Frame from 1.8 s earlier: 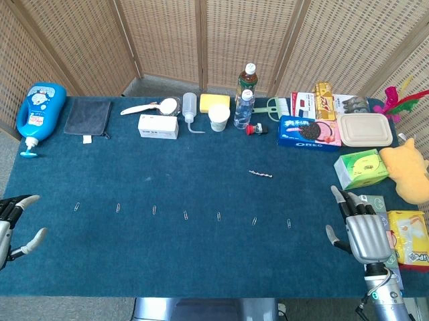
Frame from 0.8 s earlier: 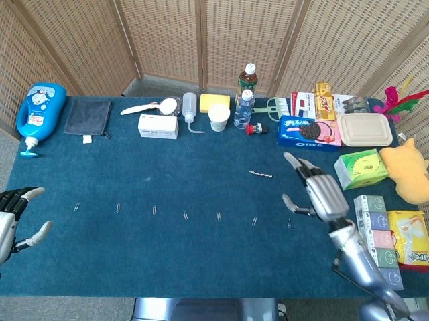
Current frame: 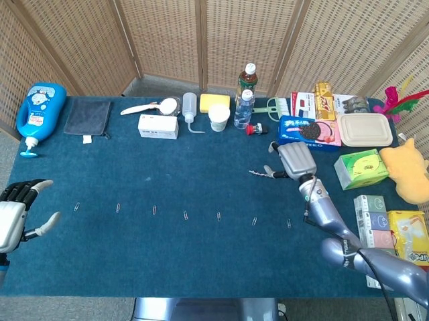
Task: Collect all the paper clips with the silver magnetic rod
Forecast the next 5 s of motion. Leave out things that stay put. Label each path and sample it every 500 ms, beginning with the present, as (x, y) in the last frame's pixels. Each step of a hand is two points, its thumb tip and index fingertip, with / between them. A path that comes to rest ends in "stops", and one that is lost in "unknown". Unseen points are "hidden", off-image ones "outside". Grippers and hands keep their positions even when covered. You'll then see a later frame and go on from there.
left robot hand: (59, 213)/(52, 182) (60, 211)/(54, 179) (60, 210)/(54, 177) (58, 209)/(52, 178) (56, 209)/(50, 178) (54, 209)/(48, 179) (52, 209)/(46, 179) (49, 210)/(43, 179) stops
right robot hand: (265, 167)/(270, 150) (266, 176)/(270, 165) (266, 179)/(270, 172) (265, 180)/(270, 174) (265, 179)/(269, 174) (267, 176)/(269, 172) (267, 176)/(268, 172) (268, 176)/(268, 171) (269, 176)/(269, 171) (270, 175)/(269, 170) (273, 175)/(271, 170)

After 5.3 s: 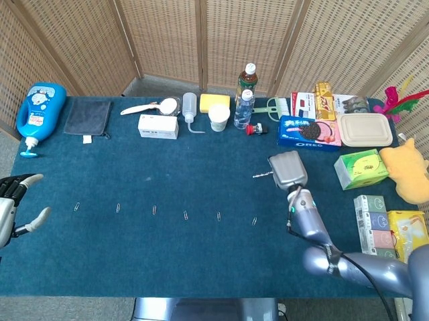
silver magnetic rod: (264, 175) (289, 195) (300, 207) (302, 216) (297, 219) (296, 219) (283, 219) (258, 220) (259, 219) (259, 219) (245, 216)
metal paper clip: (289, 223) (289, 223) (289, 223) (289, 223) (289, 224) (288, 223) (276, 223) (250, 225) (251, 225) (252, 224) (237, 221)
metal paper clip: (254, 221) (254, 221) (254, 221) (254, 221) (254, 221) (254, 221) (254, 221) (254, 221) (255, 221) (254, 221) (239, 219)
right robot hand: (275, 176)/(272, 171) (296, 195)/(292, 189) (306, 207)/(302, 202) (308, 216)/(304, 212) (302, 220)/(298, 214) (301, 219)/(297, 214) (289, 219)/(286, 214) (264, 219)/(261, 214) (265, 219)/(261, 213) (265, 218)/(262, 213) (251, 215)/(248, 210)

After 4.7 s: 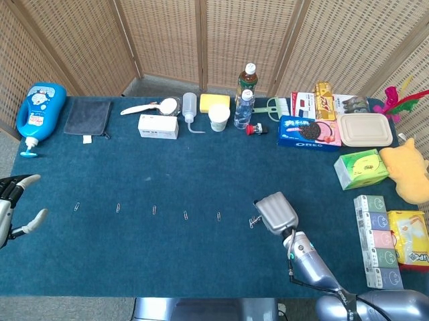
silver magnetic rod: (259, 219) (236, 214) (224, 213) (224, 212) (218, 214) (208, 215) (196, 215) (189, 214) (186, 211) (189, 210) (191, 211)
metal paper clip: (251, 224) (228, 220) (217, 219) (217, 221) (210, 222) (199, 224) (187, 225) (180, 224) stops
metal paper clip: (253, 221) (230, 217) (219, 218) (219, 217) (212, 218) (201, 220) (190, 221) (183, 219) (179, 217) (181, 217) (183, 219)
metal paper clip: (219, 217) (219, 217) (219, 217) (219, 216) (212, 217) (201, 219) (189, 220) (182, 218) (177, 215) (178, 215) (180, 218)
right robot hand: (264, 218)/(261, 213) (242, 213)/(239, 208) (229, 213)/(226, 207) (229, 212)/(226, 207) (224, 213)/(221, 207) (215, 214)/(211, 209) (203, 214)/(200, 209) (195, 213)/(192, 207) (192, 210)/(189, 204) (195, 209)/(192, 203) (195, 208)/(190, 200)

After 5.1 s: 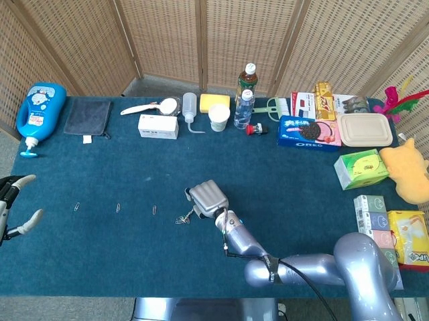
left robot hand: (42, 211)/(36, 177) (47, 213)/(41, 180) (57, 213)/(52, 179) (76, 211)/(73, 177) (111, 205)/(115, 170) (143, 198)/(159, 167) (164, 194)/(188, 175) (177, 202)/(199, 190) (184, 208)/(207, 196) (186, 209)/(207, 197) (190, 212)/(208, 201)
right robot hand: (195, 207)/(190, 199) (203, 198)/(194, 182) (241, 194)/(230, 174) (277, 207)/(268, 187) (304, 208)/(298, 188) (323, 206)/(319, 185) (330, 206)/(326, 184) (333, 205)/(329, 184) (335, 207)/(331, 186) stops

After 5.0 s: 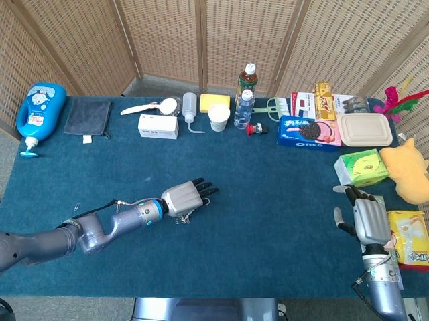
silver magnetic rod: (192, 211) (192, 211) (192, 211) (192, 211) (190, 211) (189, 211) (188, 211) (184, 213) (179, 213) (176, 212) (175, 211)
left robot hand: (190, 212)/(208, 201) (188, 212)/(205, 202) (186, 213)/(202, 203) (186, 212)/(202, 201) (184, 213)/(200, 203) (172, 209)/(188, 201) (182, 212)/(198, 204) (180, 212)/(196, 204) (169, 209)/(184, 202) (162, 206)/(177, 196) (159, 204)/(173, 189)

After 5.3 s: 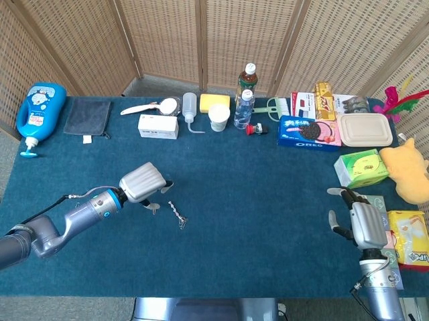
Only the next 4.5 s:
left robot hand: (159, 207)/(163, 191) (156, 208)/(160, 197) (160, 208)/(160, 200) (161, 208)/(162, 199) (159, 204)/(165, 198) (162, 206)/(166, 202) (164, 208)/(168, 202) (169, 210)/(171, 202) stops
right robot hand: (331, 211)/(328, 191) (331, 211)/(328, 191) (332, 211)/(328, 191) (332, 211)/(329, 191) (334, 211)/(331, 191) (336, 212)/(333, 191) (337, 211)/(335, 190) (339, 211)/(337, 190) (343, 211)/(341, 190) (344, 211)/(343, 190)

